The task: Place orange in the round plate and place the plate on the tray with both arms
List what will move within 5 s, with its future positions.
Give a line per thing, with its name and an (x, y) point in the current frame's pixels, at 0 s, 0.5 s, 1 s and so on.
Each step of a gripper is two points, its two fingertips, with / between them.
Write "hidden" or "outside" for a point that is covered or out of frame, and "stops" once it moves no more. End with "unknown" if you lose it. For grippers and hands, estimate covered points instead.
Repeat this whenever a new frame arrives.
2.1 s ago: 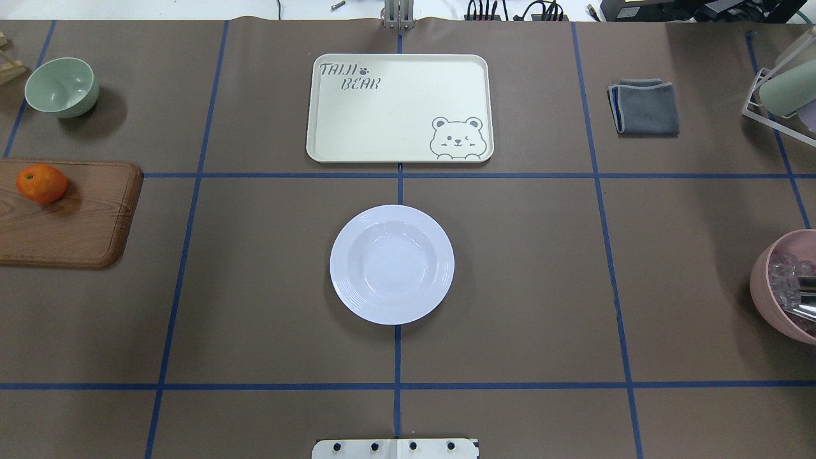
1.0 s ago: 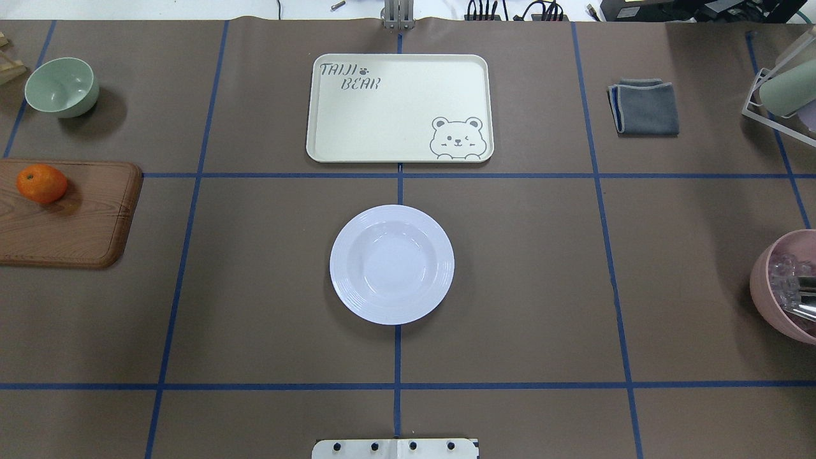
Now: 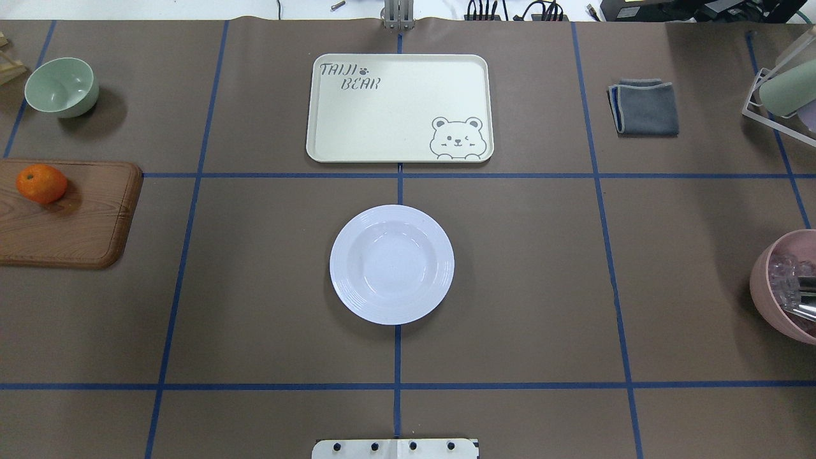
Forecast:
orange: (42, 184) (42, 184) (42, 184) (42, 184) (42, 184) (43, 184) (43, 174) (87, 151) (160, 123) (295, 179) (370, 225)
robot's left gripper: outside outside/(9, 160) outside/(35, 168) (0, 166)/(49, 171) (12, 175)/(60, 181) (15, 180)/(60, 186) (25, 178)/(60, 183) (33, 139)/(69, 141) (131, 121)/(171, 116) (278, 179)/(316, 169) (347, 227)/(384, 217)

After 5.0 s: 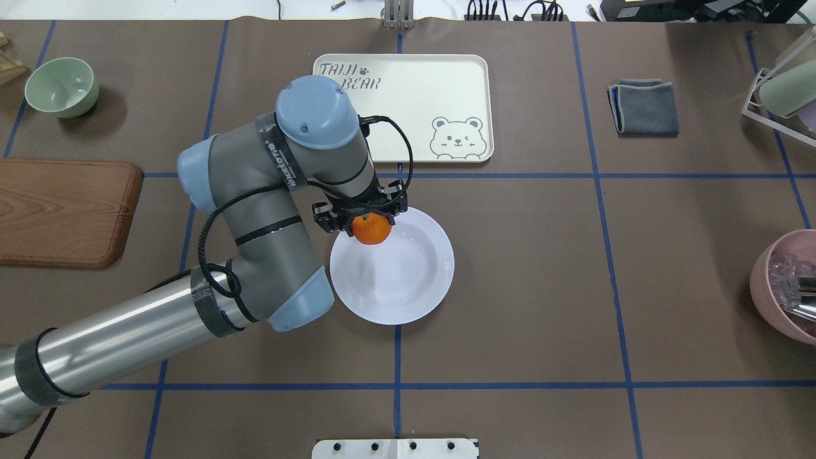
orange: (371, 226) (391, 243) (393, 249) (387, 252) stops
robot's left gripper: (348, 227)/(385, 217) (372, 244)/(408, 236) (369, 248)/(411, 239) (347, 244)/(397, 233) (292, 194)/(344, 181) (237, 159)/(289, 144) (201, 139)/(254, 126) (195, 136)/(248, 123) (193, 134)/(246, 122) (156, 117)/(211, 112) (143, 116)/(198, 112)
robot's right gripper: outside outside outside outside (756, 142)/(801, 147) (621, 178)/(664, 194) (525, 239)/(565, 256) (457, 259)/(499, 274) (441, 264)/(482, 277) (432, 268)/(473, 280) (428, 268)/(467, 278)

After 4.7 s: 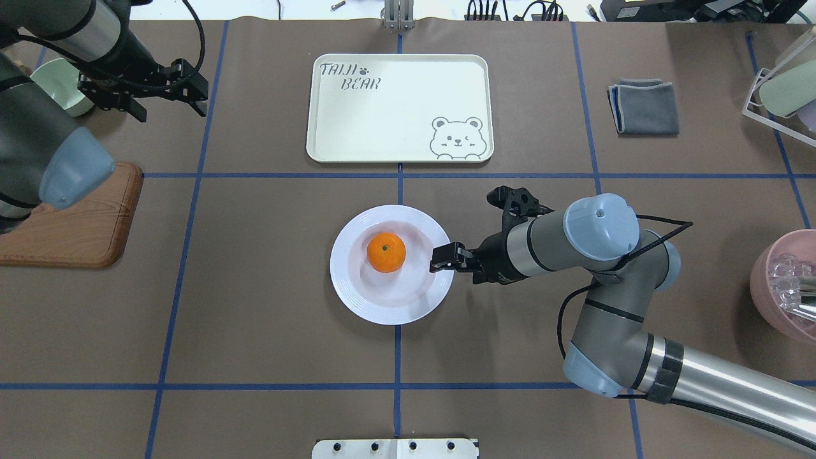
orange: (386, 252) (386, 252) (386, 252) (386, 252) (385, 252) (380, 252) (368, 250) (356, 248) (351, 247) (346, 247) (340, 248)
white round plate: (391, 264) (391, 264) (391, 264) (391, 264) (390, 264) (385, 264) (373, 262) (361, 261) (356, 259) (352, 258) (349, 255)
robot's right gripper: (431, 268)/(471, 279) (425, 266)/(464, 277) (416, 261)/(455, 272) (414, 262)/(453, 273) (406, 262)/(445, 273) (399, 265)/(438, 275) (401, 266)/(427, 274) (405, 268)/(416, 271) (405, 267)/(411, 268) (401, 264)/(406, 266) (391, 259)/(394, 260)

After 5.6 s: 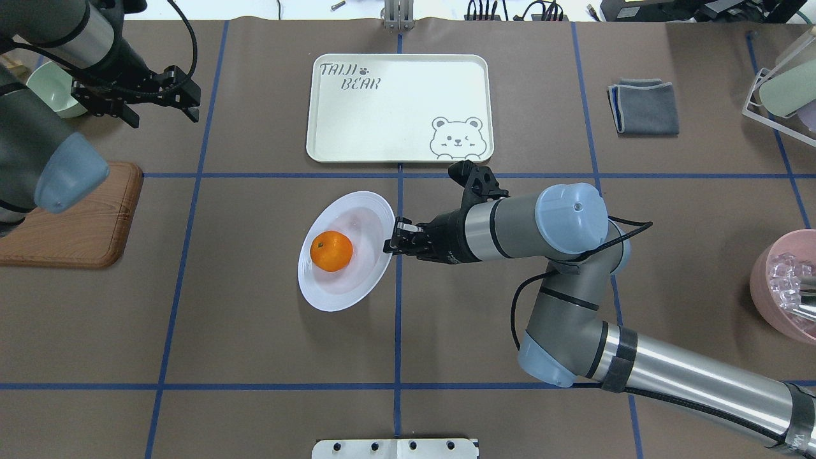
orange: (331, 251) (328, 237) (330, 223) (341, 182) (359, 131) (375, 92) (379, 63) (382, 72) (385, 82) (387, 87) (389, 90)
white round plate: (347, 251) (344, 237) (346, 224) (358, 185) (376, 136) (389, 98) (390, 67) (393, 76) (395, 86) (396, 92) (399, 97)
robot's right gripper: (384, 248)/(386, 249) (382, 233)/(384, 235) (390, 221)/(392, 223) (404, 182)/(405, 184) (419, 135)/(420, 137) (423, 89)/(424, 92) (414, 78)/(415, 80) (419, 89)/(420, 92) (418, 101)/(419, 103) (418, 105)/(420, 108) (421, 96)/(436, 128)

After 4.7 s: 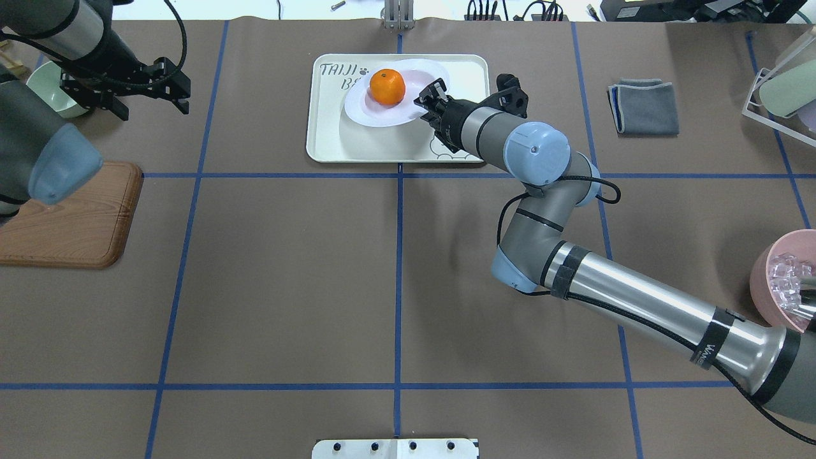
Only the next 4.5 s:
robot's left gripper: (128, 113)/(184, 108) (128, 112)/(184, 107) (124, 108)/(181, 102) (83, 88)/(141, 85) outside/(21, 61) outside outside outside outside outside
robot's right gripper: (418, 100)/(424, 116) (426, 94)/(445, 131) (445, 92)/(474, 125) (529, 92)/(566, 112) (666, 82)/(707, 89) (772, 92)/outside outside outside outside outside

